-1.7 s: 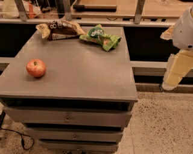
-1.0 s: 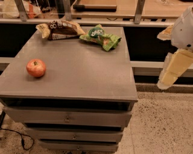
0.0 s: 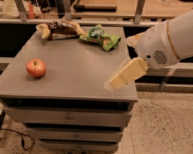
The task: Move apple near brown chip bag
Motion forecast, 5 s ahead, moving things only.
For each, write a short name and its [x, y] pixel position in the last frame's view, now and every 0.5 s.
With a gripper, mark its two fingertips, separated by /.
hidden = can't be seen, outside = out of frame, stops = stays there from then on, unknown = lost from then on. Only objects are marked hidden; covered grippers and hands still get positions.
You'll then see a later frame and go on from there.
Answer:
robot gripper: [108, 87]/[127, 41] [91, 89]/[116, 39] [80, 89]/[106, 41] [67, 88]/[95, 44] [50, 83]/[79, 45] [35, 81]/[63, 44] [23, 79]/[50, 44] [16, 79]/[41, 46] [16, 80]/[39, 48] [18, 82]/[41, 50] [24, 84]/[46, 53]

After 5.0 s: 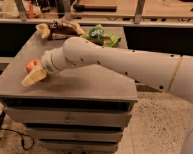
red apple: [36, 68] [36, 68] [42, 63] [51, 56] [59, 50] [63, 44] [65, 39] [66, 36] [65, 37] stops
robot gripper: [24, 84]/[46, 53] [30, 79]/[43, 59] [37, 73]/[48, 58] [45, 65]/[56, 52] [54, 58]/[63, 46] [58, 52]/[67, 40] [60, 47]/[69, 36] [61, 44]/[69, 33] [61, 45]/[69, 34] stops

